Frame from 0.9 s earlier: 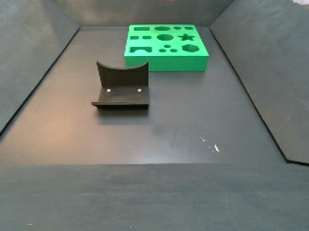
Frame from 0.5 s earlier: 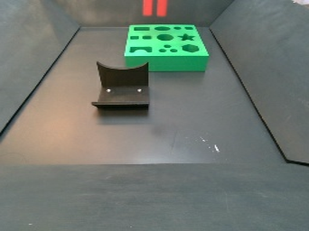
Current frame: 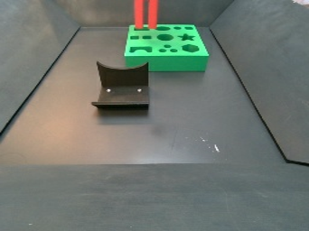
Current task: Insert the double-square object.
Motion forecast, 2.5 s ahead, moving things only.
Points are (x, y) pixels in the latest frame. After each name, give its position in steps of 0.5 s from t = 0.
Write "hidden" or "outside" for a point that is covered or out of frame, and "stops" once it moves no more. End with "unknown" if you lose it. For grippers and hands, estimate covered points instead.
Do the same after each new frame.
red double-square peg: (146, 12) (145, 14) (144, 15) (142, 16) (143, 19) (141, 23)

